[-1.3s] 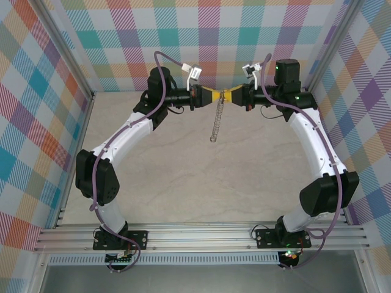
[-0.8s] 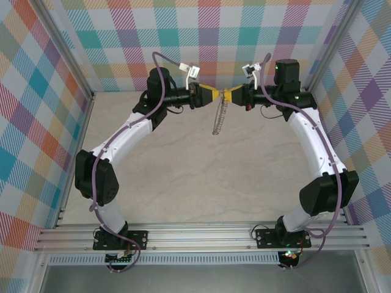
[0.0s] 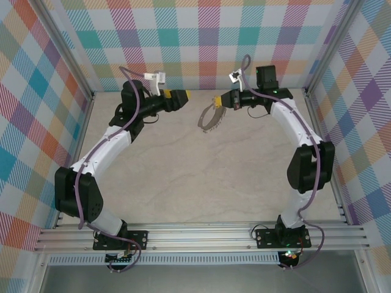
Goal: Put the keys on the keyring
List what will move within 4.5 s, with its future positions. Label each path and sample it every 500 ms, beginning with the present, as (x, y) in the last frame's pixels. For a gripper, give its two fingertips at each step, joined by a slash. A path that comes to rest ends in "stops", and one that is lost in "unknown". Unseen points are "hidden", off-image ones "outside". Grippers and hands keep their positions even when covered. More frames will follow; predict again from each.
metal keyring plate: (212, 117) (190, 115) (187, 127) (183, 136) (181, 143) stops
key with yellow tag: (214, 103) (197, 103) (192, 126) (193, 144) (190, 159) (188, 162) (186, 165) stops
robot's left gripper: (178, 92)/(189, 92) (160, 90)/(174, 88) (159, 92)/(172, 89) (160, 95)/(172, 91) (160, 97)/(172, 92) (161, 97)/(173, 93) (146, 103)/(162, 99) (117, 133)/(139, 129) (117, 151)/(138, 148) (122, 146)/(143, 143)
robot's right gripper: (216, 101)/(216, 101) (197, 100)/(197, 100) (191, 127)/(191, 127) (191, 142)/(191, 142) (189, 160)/(189, 160) (189, 167)/(194, 167) (208, 139)/(220, 137) (253, 130)/(274, 133) (266, 135)/(287, 139) (258, 144)/(278, 144)

